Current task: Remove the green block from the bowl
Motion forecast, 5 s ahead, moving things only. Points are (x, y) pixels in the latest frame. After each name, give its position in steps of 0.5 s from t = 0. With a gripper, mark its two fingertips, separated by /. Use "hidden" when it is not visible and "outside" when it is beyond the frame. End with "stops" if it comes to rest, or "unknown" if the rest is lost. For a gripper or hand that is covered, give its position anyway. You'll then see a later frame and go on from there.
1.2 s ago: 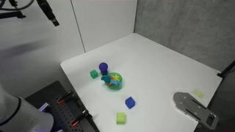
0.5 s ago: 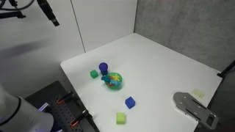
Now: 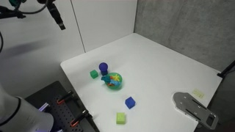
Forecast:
teal toy block: (106, 79) (106, 79) (106, 79) (106, 79) (106, 79) (106, 79) (106, 79) (106, 79) (106, 79) (107, 78) (109, 74)
gripper: (63, 30)/(59, 22) (75, 37)/(70, 29) (89, 47)/(84, 40) (99, 58)/(95, 50) (105, 69)/(101, 62) (104, 80)/(102, 72) (102, 82)/(101, 74) (102, 81)/(102, 73) (103, 81)/(102, 73) (103, 80)/(103, 76) (105, 76)/(105, 74)

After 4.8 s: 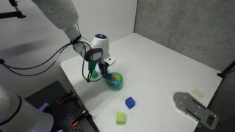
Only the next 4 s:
teal toy block: (108, 77) (110, 70) (118, 74) (127, 89) (130, 102) (130, 118) stops
gripper: (104, 78)/(104, 76) (106, 72)/(106, 70) (115, 75)/(115, 74) (122, 89)/(122, 88) (125, 102)/(125, 98) (122, 101)/(124, 91) (113, 88)/(114, 78) (100, 66)/(99, 58) (100, 43)/(93, 37)

